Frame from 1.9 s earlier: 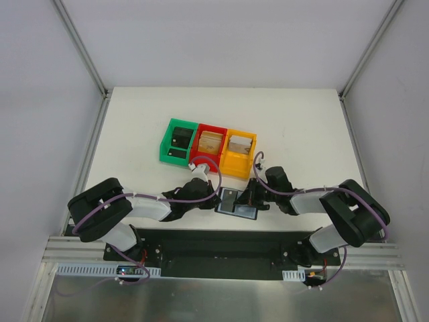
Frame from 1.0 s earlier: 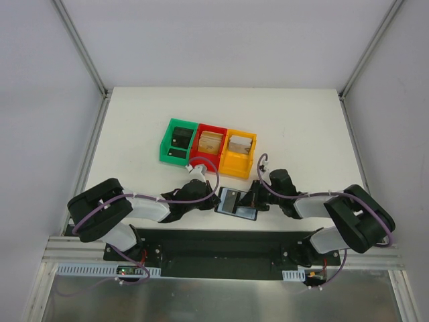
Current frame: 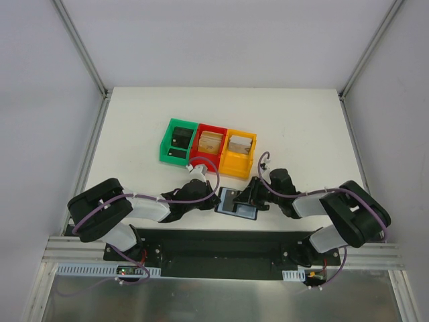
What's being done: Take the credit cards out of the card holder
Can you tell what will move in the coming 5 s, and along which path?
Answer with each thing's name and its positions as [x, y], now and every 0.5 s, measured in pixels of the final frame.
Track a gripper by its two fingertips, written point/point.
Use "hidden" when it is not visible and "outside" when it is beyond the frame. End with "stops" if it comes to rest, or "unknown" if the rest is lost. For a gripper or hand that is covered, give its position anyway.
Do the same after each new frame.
black credit card: [231, 201] [231, 201] [233, 201] [237, 201] [243, 203] [248, 197] [239, 205] [231, 213] [230, 216] [228, 218] [224, 204]
robot's left gripper: [220, 200]/[220, 200] [220, 200]/[220, 200] [219, 200]/[220, 200] [219, 200]/[219, 200] [217, 200]/[218, 200] [210, 195]/[224, 196] [204, 185]/[216, 192] [218, 201]/[221, 216] [221, 211]/[222, 222] [223, 217]/[223, 218] [217, 203]/[217, 203]
robot's right gripper: [234, 199]/[236, 200] [234, 199]/[234, 199] [237, 200]/[237, 200] [241, 200]/[241, 200] [247, 202]/[247, 202] [253, 197]/[253, 197] [246, 195]/[246, 195] [234, 212]/[234, 212] [231, 216]/[231, 216] [230, 219]/[231, 213] [238, 204]/[242, 196]

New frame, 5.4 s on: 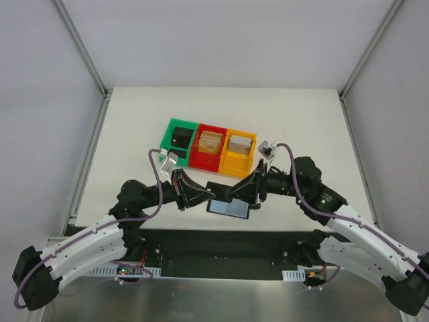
black credit card: [220, 192] [220, 188] [221, 185] [222, 186] [224, 187] [224, 186] [223, 184] [218, 182] [213, 179] [208, 180] [205, 181]
robot's left gripper: [215, 193]/[215, 193] [215, 192]/[215, 192] [207, 182]/[211, 191] [175, 159]/[192, 167] [181, 155]/[201, 173] [201, 126]/[209, 150] [184, 135]/[199, 139] [191, 136]/[200, 146] [202, 151]/[200, 159] [203, 165]/[202, 168] [204, 176]/[203, 180]
robot's right gripper: [230, 193]/[233, 187] [227, 188]/[228, 185] [229, 185]/[229, 185] [232, 178]/[232, 178] [231, 185]/[231, 185] [229, 188]/[229, 188] [232, 183]/[232, 183] [228, 180]/[228, 180] [220, 178]/[220, 178] [214, 177]/[214, 177] [210, 179]/[210, 179]

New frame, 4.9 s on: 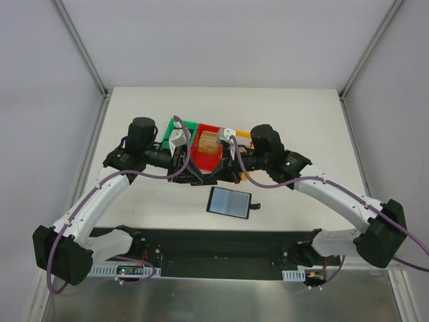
black credit card: [204, 180] [209, 187] [212, 191] [214, 193] [213, 191] [212, 190] [212, 190] [212, 189] [200, 175] [196, 153] [181, 150]
robot's left gripper: [204, 176]/[204, 179] [214, 180]/[213, 185] [211, 184]/[211, 188] [209, 187]/[209, 191] [210, 186]/[209, 190] [212, 182]/[212, 186] [213, 182]/[213, 185] [213, 183]/[213, 184] [199, 170]/[200, 171] [194, 148]/[195, 148] [184, 150]/[185, 151]
robot's right gripper: [209, 177]/[209, 177] [217, 187]/[217, 187] [220, 193]/[220, 193] [219, 190]/[219, 190] [218, 188]/[218, 188] [218, 187]/[218, 187] [218, 187]/[218, 187] [218, 187]/[218, 186] [230, 179]/[235, 169] [238, 181]/[244, 171] [238, 187]/[243, 179]

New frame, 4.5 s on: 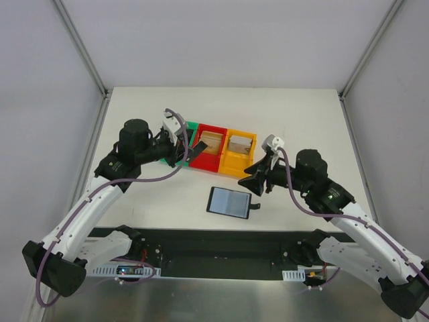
black credit card: [196, 151] [180, 150] [179, 144] stops
robot's left gripper: [194, 149]/[194, 149] [185, 149]/[185, 150] [172, 136]/[172, 137] [174, 135]/[174, 136] [179, 134]/[179, 135] [181, 134]/[181, 135] [181, 138]/[180, 139] [181, 141]/[181, 141] stops
robot's right gripper: [239, 181]/[244, 171] [238, 188]/[243, 180] [241, 197]/[245, 189] [241, 200]/[245, 194] stops

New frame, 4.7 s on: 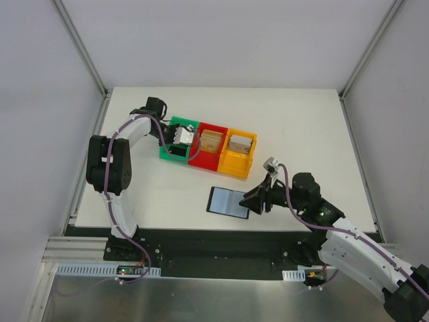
robot's left gripper: [179, 142]/[179, 143] [179, 142]/[179, 142] [178, 141]/[178, 143] [180, 137]/[179, 140] [179, 131]/[179, 135] [181, 111]/[181, 133] [174, 93]/[193, 111] [162, 158]/[181, 153] [144, 166]/[164, 153] [142, 172]/[161, 157] [148, 179]/[166, 165]
robot's right gripper: [239, 202]/[244, 196] [240, 202]/[244, 195] [239, 202]/[244, 195] [239, 202]/[244, 195] [239, 202]/[244, 195] [239, 202]/[244, 195] [245, 200]/[250, 193] [254, 185]/[268, 176] [264, 170]/[287, 167] [268, 169]/[291, 167] [265, 172]/[288, 170]

